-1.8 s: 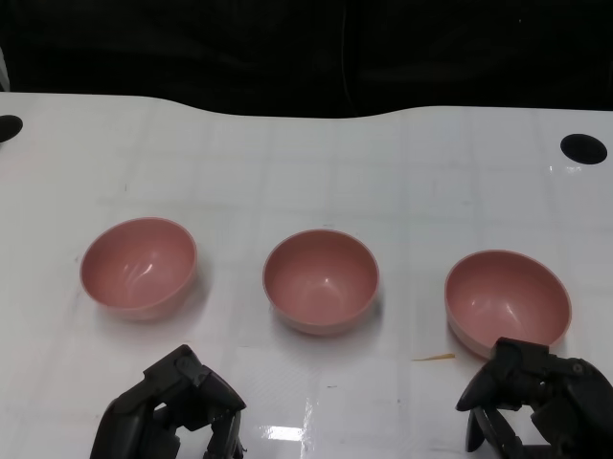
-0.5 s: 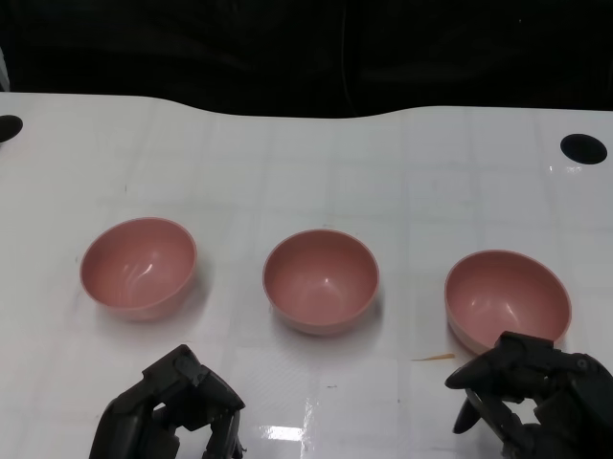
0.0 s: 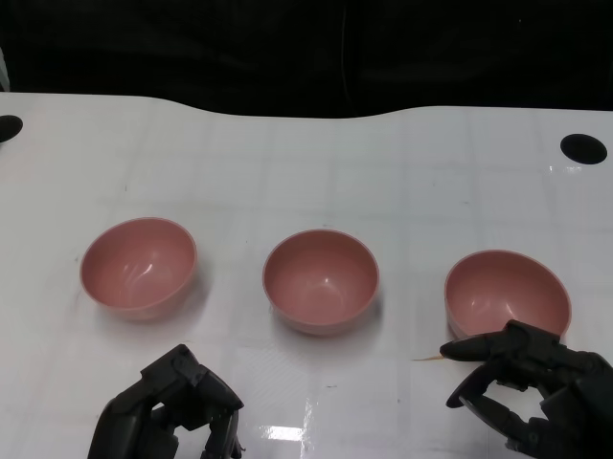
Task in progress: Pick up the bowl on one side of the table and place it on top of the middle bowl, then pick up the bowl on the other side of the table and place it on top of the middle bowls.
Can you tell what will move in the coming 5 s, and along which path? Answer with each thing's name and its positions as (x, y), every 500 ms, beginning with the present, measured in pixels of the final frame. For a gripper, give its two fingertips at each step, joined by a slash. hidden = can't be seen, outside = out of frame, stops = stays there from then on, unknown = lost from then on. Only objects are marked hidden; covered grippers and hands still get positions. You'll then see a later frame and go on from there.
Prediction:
right gripper: (461, 397)/(442, 351) (463, 394)/(443, 319) (466, 398)/(449, 307) (469, 394)/(456, 291) (475, 388)/(465, 279) (478, 382)/(469, 271) (476, 378)/(469, 265) (478, 383)/(465, 271) (477, 388)/(461, 272) (481, 385)/(459, 270) (484, 386)/(455, 278)

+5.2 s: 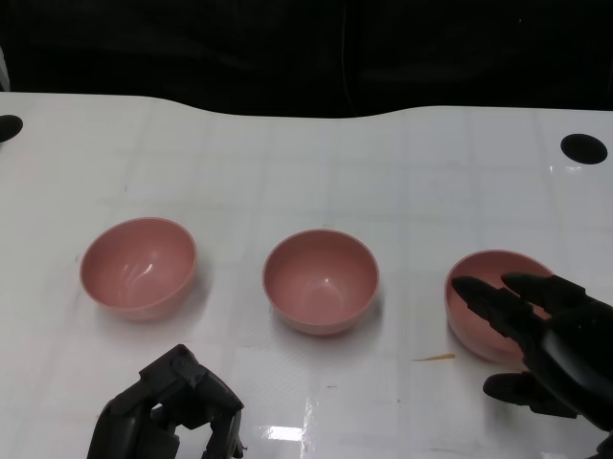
pink bowl: (508, 305) (508, 305) (508, 305) (510, 306) (511, 303) (511, 303) (505, 295) (483, 259) (478, 247) (458, 235) (429, 224)
left gripper: (237, 412)/(241, 406) (239, 414)/(241, 408) (239, 414)/(242, 409) (242, 414)/(244, 409) (242, 414)/(244, 409) (241, 414)/(243, 409) (241, 413)/(243, 409) (241, 410)/(243, 406) (243, 411)/(245, 407) (246, 413)/(248, 408) (250, 413)/(252, 408)
right gripper: (485, 386)/(453, 281) (487, 384)/(457, 284) (489, 383)/(460, 287) (490, 388)/(461, 300) (484, 376)/(459, 311) (483, 371)/(461, 315) (477, 361)/(460, 307) (455, 318)/(456, 276) (454, 309)/(454, 267) (440, 301)/(438, 257) (416, 292)/(412, 247)

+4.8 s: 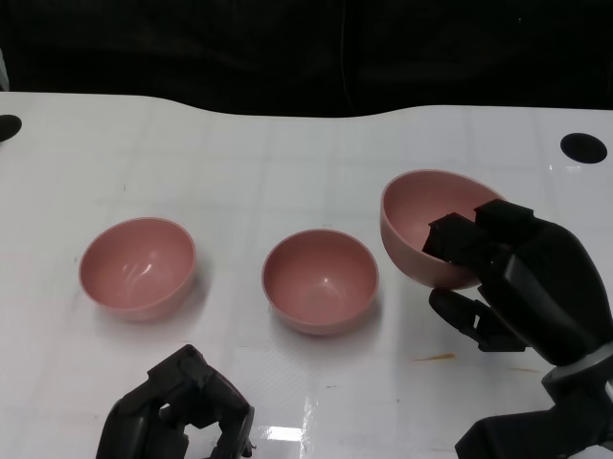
pink bowl: (446, 229) (404, 215) (362, 228) (333, 243) (324, 268) (318, 288) (317, 282) (315, 277) stops
left gripper: (249, 413)/(251, 408) (251, 413)/(253, 408) (254, 415)/(256, 410) (258, 417)/(260, 412) (262, 417)/(264, 413) (264, 417)/(266, 412) (261, 417)/(263, 412) (259, 417)/(261, 412) (253, 412)/(255, 407) (248, 407)/(250, 403) (243, 404)/(245, 399)
right gripper: (431, 296)/(428, 251) (393, 286)/(389, 241) (359, 297)/(348, 256) (334, 311)/(318, 273) (325, 331)/(300, 291) (321, 337)/(284, 282) (324, 320)/(283, 245) (327, 303)/(283, 208) (334, 319)/(294, 218) (342, 335)/(305, 229) (351, 361)/(315, 258)

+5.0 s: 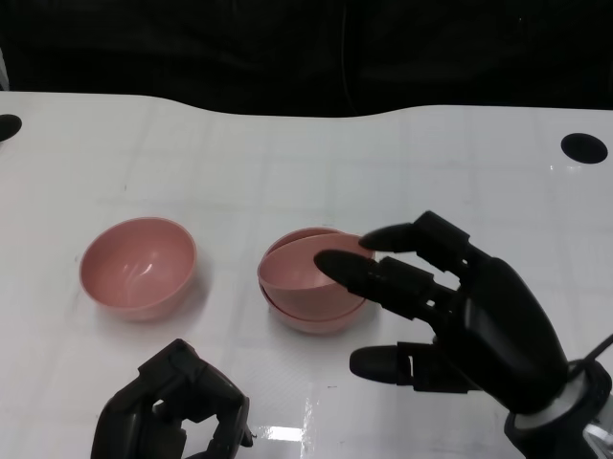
left gripper: (243, 404)/(245, 399) (242, 402)/(244, 397) (239, 395)/(236, 394) (230, 390)/(225, 347) (221, 383)/(211, 299) (209, 369)/(193, 255) (191, 349)/(180, 230) (170, 329)/(173, 218) (164, 324)/(172, 226) (160, 344)/(169, 274) (163, 326)/(173, 277)
right gripper: (351, 361)/(315, 258) (383, 379)/(351, 306) (418, 401)/(389, 364) (440, 400)/(411, 388) (463, 405)/(433, 411) (477, 415)/(450, 426) (477, 419)/(455, 429) (475, 419)/(452, 427) (473, 421)/(451, 432) (473, 427)/(452, 438) (472, 427)/(450, 438)

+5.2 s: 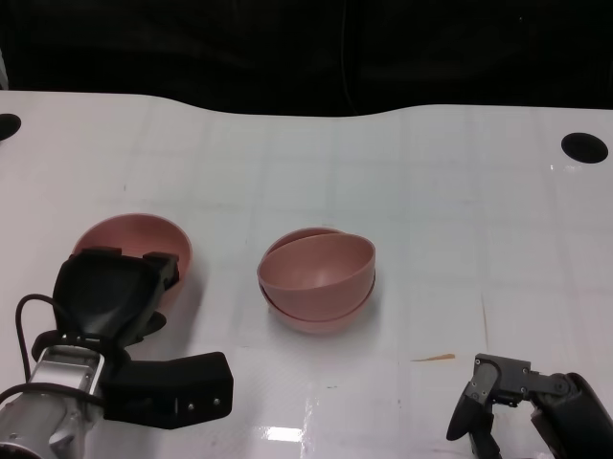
pink bowl: (131, 267) (139, 222) (176, 180) (212, 174) (254, 191) (296, 209) (306, 221) (301, 233) (302, 252) (302, 262) (301, 260)
left gripper: (165, 319)/(174, 277) (174, 284)/(183, 236) (206, 250)/(214, 199) (237, 245)/(239, 204) (266, 262)/(271, 219) (295, 278)/(303, 234) (301, 289)/(311, 247) (296, 300)/(307, 263) (295, 310)/(328, 268) (291, 323)/(345, 237) (292, 351)/(339, 230)

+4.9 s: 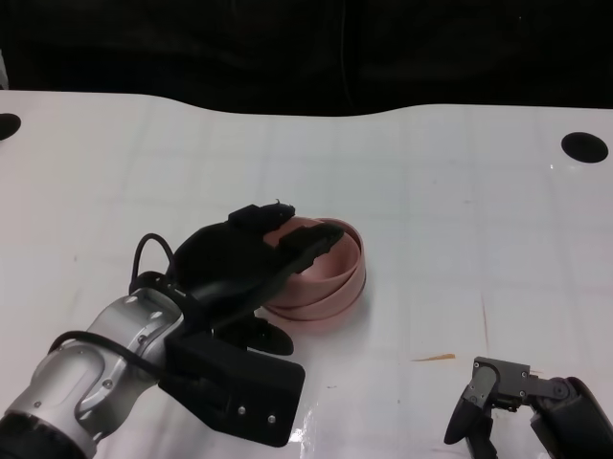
left gripper: (292, 348)/(342, 230) (293, 362)/(329, 229) (279, 376)/(304, 234) (264, 390)/(279, 239) (253, 390)/(265, 257) (242, 389)/(248, 322) (214, 382)/(228, 355) (201, 378)/(217, 369) (199, 374)/(213, 367) (202, 360)/(209, 356) (199, 364)/(205, 361)

